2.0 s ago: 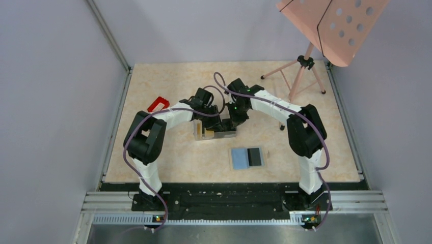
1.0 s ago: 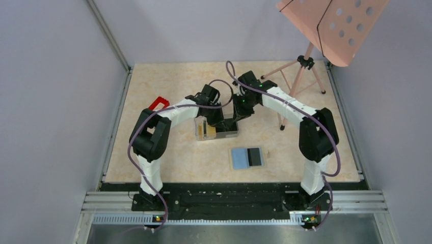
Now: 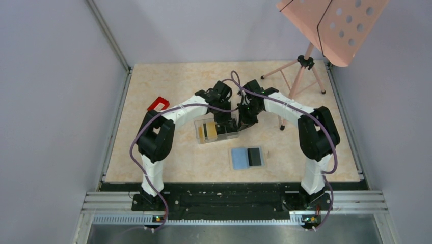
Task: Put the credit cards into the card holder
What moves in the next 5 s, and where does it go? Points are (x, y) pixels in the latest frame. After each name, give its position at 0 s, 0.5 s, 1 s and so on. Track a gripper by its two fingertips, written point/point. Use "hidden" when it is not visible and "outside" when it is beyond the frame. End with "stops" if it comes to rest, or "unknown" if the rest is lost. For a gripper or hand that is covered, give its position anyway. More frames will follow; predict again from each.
black credit card: (228, 126) (228, 126) (228, 126) (228, 126) (228, 126) (228, 126) (227, 126) (231, 131) (237, 137) (244, 138) (242, 136)
robot's left gripper: (230, 126)/(231, 125) (225, 130)/(227, 130) (226, 130)/(226, 130) (227, 129)/(229, 129) (227, 129)/(230, 129) (229, 127)/(232, 127) (236, 126)/(237, 126) (233, 124)/(233, 124) (235, 133)/(235, 133) (243, 140)/(243, 140) (240, 139)/(240, 139)
robot's right gripper: (238, 130)/(239, 130) (238, 130)/(239, 130) (238, 130)/(239, 130) (239, 130)/(239, 130) (239, 130)/(239, 130) (239, 130)/(239, 130) (239, 130)/(239, 130) (234, 125)/(243, 125) (243, 126)/(250, 129) (246, 133)/(247, 135) (247, 132)/(249, 135)

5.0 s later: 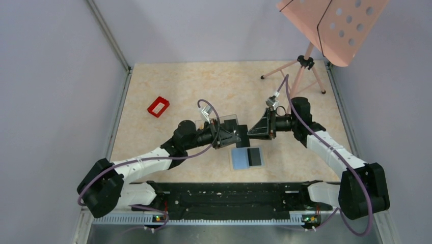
black credit card: (242, 136) (244, 136) (249, 144) (253, 151) (253, 153) (251, 155) (250, 156) (245, 158) stops
robot's left gripper: (241, 139)/(241, 139) (243, 139)/(243, 138) (231, 154)/(233, 152) (231, 162)/(232, 161) (231, 165)/(231, 165) (234, 164)/(234, 164) (234, 164)/(234, 164) (235, 164)/(235, 164) (236, 164)/(236, 164) (234, 165)/(236, 164) (233, 157)/(239, 155)
robot's right gripper: (247, 133)/(249, 135) (246, 134)/(246, 134) (250, 141)/(251, 141) (255, 148)/(255, 148) (253, 153)/(254, 153) (252, 154)/(252, 154) (250, 155)/(251, 155) (245, 157)/(246, 158) (245, 154)/(254, 156) (244, 158)/(248, 159) (244, 156)/(248, 156)

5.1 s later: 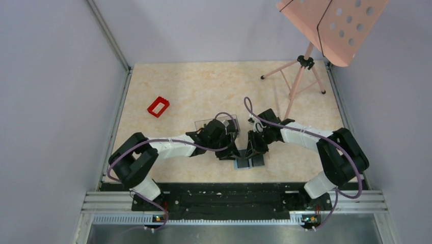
blue open card holder: (249, 158) (249, 158) (250, 158) (242, 159) (234, 160) stops
robot's left gripper: (236, 158)/(241, 157) (237, 161)/(240, 160) (240, 160)/(240, 160) (230, 158)/(230, 158) (244, 160)/(248, 159) (248, 158)/(252, 157) (214, 139)/(216, 137) (196, 128)/(200, 126) (197, 137)/(199, 136) stops
robot's right gripper: (245, 157)/(247, 157) (246, 159)/(246, 159) (245, 159)/(245, 159) (242, 147)/(244, 147) (248, 144)/(250, 145) (248, 143)/(250, 144) (229, 124)/(235, 125) (215, 128)/(223, 129) (208, 136)/(217, 135) (204, 137)/(210, 136) (209, 136)/(209, 136)

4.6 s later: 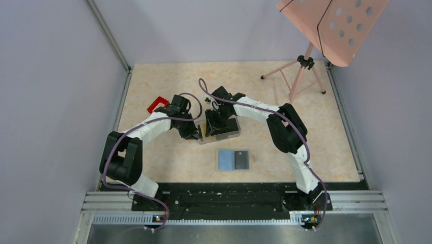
robot's left gripper: (198, 138)/(199, 137) (197, 138)/(199, 138) (197, 138)/(199, 138) (198, 138)/(198, 138) (197, 138)/(198, 138) (197, 137)/(197, 136) (195, 131)/(197, 131) (199, 127)/(199, 127) (201, 131)/(201, 131) (209, 133)/(209, 133) (203, 130)/(205, 130)

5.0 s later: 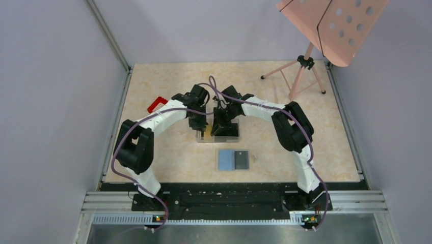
gold credit card: (209, 131) (209, 130) (209, 129) (209, 129) (209, 129) (210, 129) (211, 129) (212, 129) (213, 128) (214, 126) (218, 122)
robot's right gripper: (212, 134)/(212, 134) (210, 134)/(213, 134) (210, 134)/(213, 134) (210, 134)/(213, 134) (210, 134)/(213, 134) (210, 134)/(215, 134) (214, 134)/(217, 134) (216, 134)/(216, 134) (216, 134)/(216, 134) (217, 127)/(217, 127) (222, 122)/(222, 122)

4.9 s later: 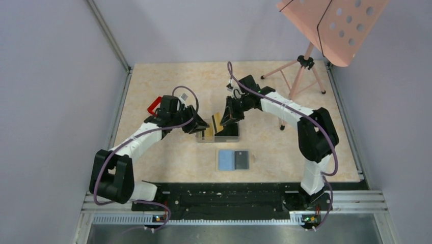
robot's left gripper: (205, 128)/(208, 125) (209, 121)/(212, 119) (210, 120)/(212, 117) (212, 118)/(214, 116) (217, 119)/(217, 119) (215, 122)/(215, 122) (214, 124)/(214, 124) stops
robot's right gripper: (221, 124)/(221, 124) (222, 121)/(222, 121) (221, 120)/(221, 120) (221, 121)/(221, 121) (220, 119)/(225, 123) (227, 111)/(232, 115) (229, 117)/(232, 120) (227, 120)/(228, 121) (225, 123)/(227, 124) stops

